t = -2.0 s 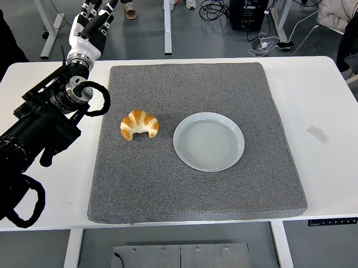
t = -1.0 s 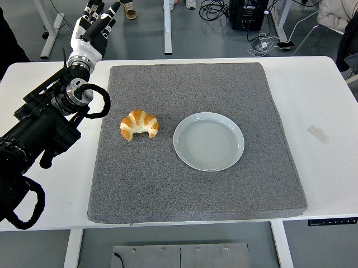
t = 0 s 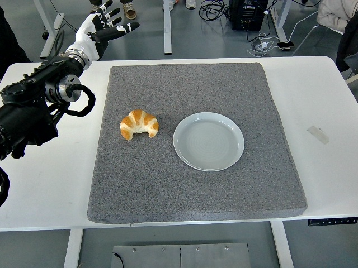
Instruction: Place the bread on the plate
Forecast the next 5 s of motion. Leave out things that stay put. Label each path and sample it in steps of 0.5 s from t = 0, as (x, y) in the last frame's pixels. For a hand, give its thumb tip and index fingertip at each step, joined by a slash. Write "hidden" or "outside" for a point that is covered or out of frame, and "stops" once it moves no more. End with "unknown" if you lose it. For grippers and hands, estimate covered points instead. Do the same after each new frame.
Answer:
white and black robot hand: (139, 24)/(119, 9) (149, 34)/(133, 5) (153, 67)/(151, 20) (148, 102)/(161, 54) (140, 118)/(160, 71) (135, 128)/(158, 83) (138, 134)/(161, 89) (137, 134)/(160, 91) (138, 136)/(161, 94) (143, 134)/(162, 104) (144, 131)/(159, 113)

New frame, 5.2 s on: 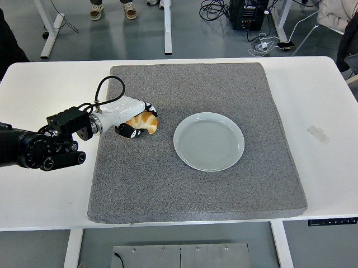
croissant bread: (139, 123) (139, 112) (133, 78) (131, 49) (133, 37) (141, 34) (163, 36) (195, 40) (229, 45) (235, 66) (224, 92)
white and black robot hand: (144, 130)/(157, 116) (143, 119)/(157, 105) (138, 86)/(151, 70) (138, 57)/(150, 40) (140, 46)/(153, 27) (148, 43)/(161, 25) (170, 45)/(184, 27) (201, 49)/(217, 31) (233, 54)/(252, 36) (238, 74)/(259, 59) (227, 99)/(247, 87)

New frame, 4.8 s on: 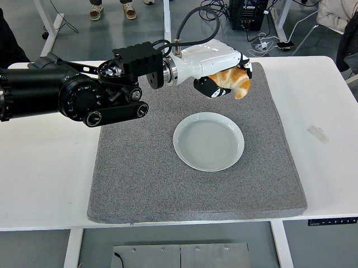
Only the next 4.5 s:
croissant bread: (228, 82) (219, 105) (208, 122) (203, 130) (200, 133) (198, 136) (199, 137) stops
white and black robot hand: (231, 90)/(251, 77) (222, 112)/(241, 101) (210, 128)/(228, 118) (205, 136)/(223, 126) (202, 139)/(218, 129) (201, 142)/(216, 132) (200, 144)/(220, 129) (201, 147)/(229, 121) (220, 149)/(257, 110) (218, 97)/(235, 40)

